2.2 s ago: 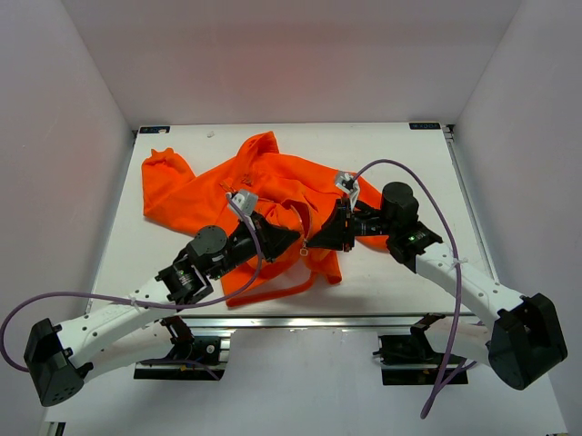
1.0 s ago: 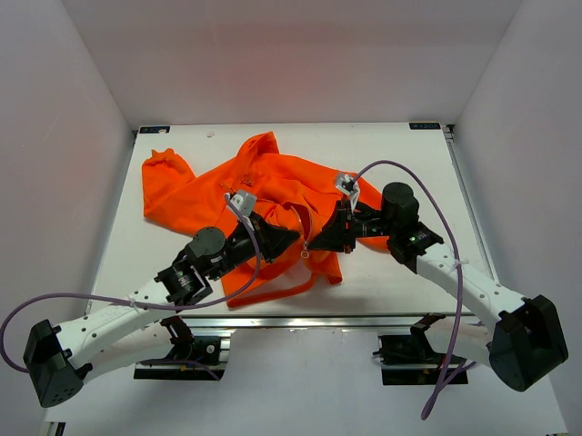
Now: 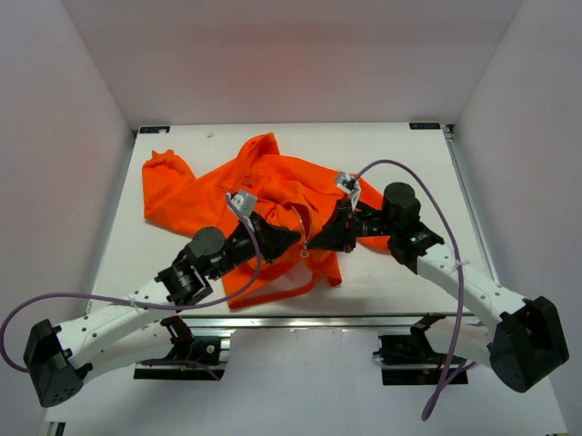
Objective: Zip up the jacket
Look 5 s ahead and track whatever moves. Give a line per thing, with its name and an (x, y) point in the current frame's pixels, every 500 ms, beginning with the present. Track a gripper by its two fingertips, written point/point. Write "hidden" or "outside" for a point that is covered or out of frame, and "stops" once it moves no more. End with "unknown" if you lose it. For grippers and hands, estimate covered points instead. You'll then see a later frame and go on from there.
robot's left gripper: (299, 233)/(300, 233) (300, 237)/(301, 238) (302, 238)/(303, 238) (307, 246)/(308, 246) (307, 249)/(307, 249) (307, 248)/(308, 248) (312, 263)/(312, 263) (310, 261)/(310, 262) (311, 259)/(312, 259) stops
robot's right gripper: (306, 244)/(306, 244) (307, 244)/(307, 244) (307, 244)/(307, 244) (310, 245)/(310, 245) (313, 243)/(313, 243) (314, 243)/(314, 243) (312, 248)/(318, 245) (321, 247)/(335, 241) (334, 276)/(346, 266) (328, 287)/(338, 278) (309, 285)/(321, 279)

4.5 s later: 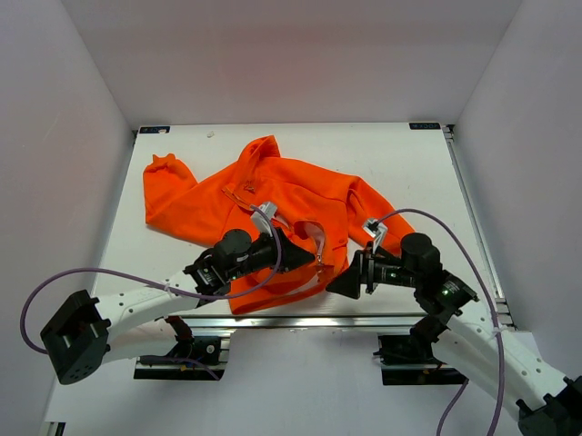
robot's right gripper: (325, 286)/(336, 278) (309, 282)/(321, 276) (310, 273)/(319, 269) (310, 276)/(318, 273) (309, 278)/(316, 275) (313, 284)/(323, 280) (310, 276)/(321, 271) (309, 275)/(321, 269) (306, 275)/(316, 271) (311, 274)/(317, 272) (311, 271)/(313, 271)

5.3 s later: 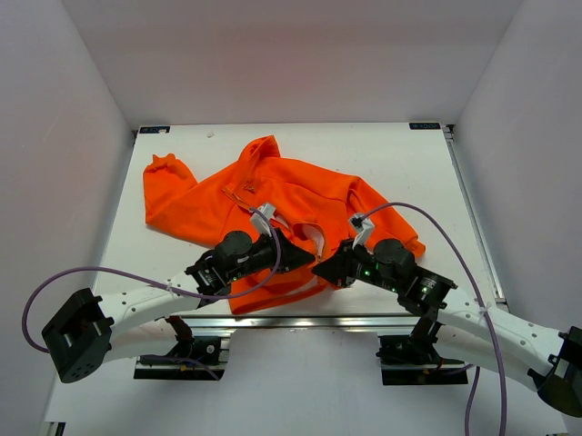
robot's left gripper: (314, 257)/(314, 257) (313, 261)/(313, 262) (312, 262)/(313, 262) (305, 258)/(313, 264) (292, 275)/(306, 282) (310, 269)/(330, 281) (291, 262)/(310, 272) (299, 255)/(318, 267) (312, 257)/(316, 260) (313, 269)/(313, 269) (311, 278)/(311, 278)
robot's right gripper: (312, 269)/(312, 269) (315, 273)/(315, 273) (319, 270)/(319, 270) (318, 266)/(318, 266) (313, 260)/(313, 260) (311, 252)/(311, 252) (310, 251)/(310, 251) (309, 250)/(309, 250) (310, 258)/(310, 258) (309, 261)/(309, 261) (306, 255)/(306, 255)

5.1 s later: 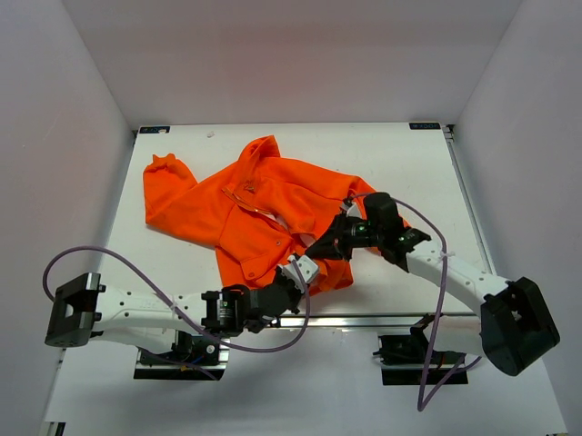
robot's left gripper: (311, 279)/(311, 279) (307, 286)/(307, 286) (298, 293)/(298, 293) (289, 294)/(289, 294) (276, 286)/(276, 286) (286, 310)/(286, 310) (283, 304)/(283, 304) (284, 309)/(284, 309) (280, 302)/(280, 302) (274, 314)/(303, 323) (190, 200)/(212, 181)
robot's right gripper: (305, 252)/(305, 252) (295, 239)/(295, 239) (277, 213)/(277, 213) (265, 180)/(265, 180) (255, 166)/(255, 166) (292, 200)/(292, 200) (262, 168)/(262, 168) (277, 122)/(277, 122) (279, 123)/(279, 123) (304, 116)/(319, 120) (370, 150)/(392, 160)

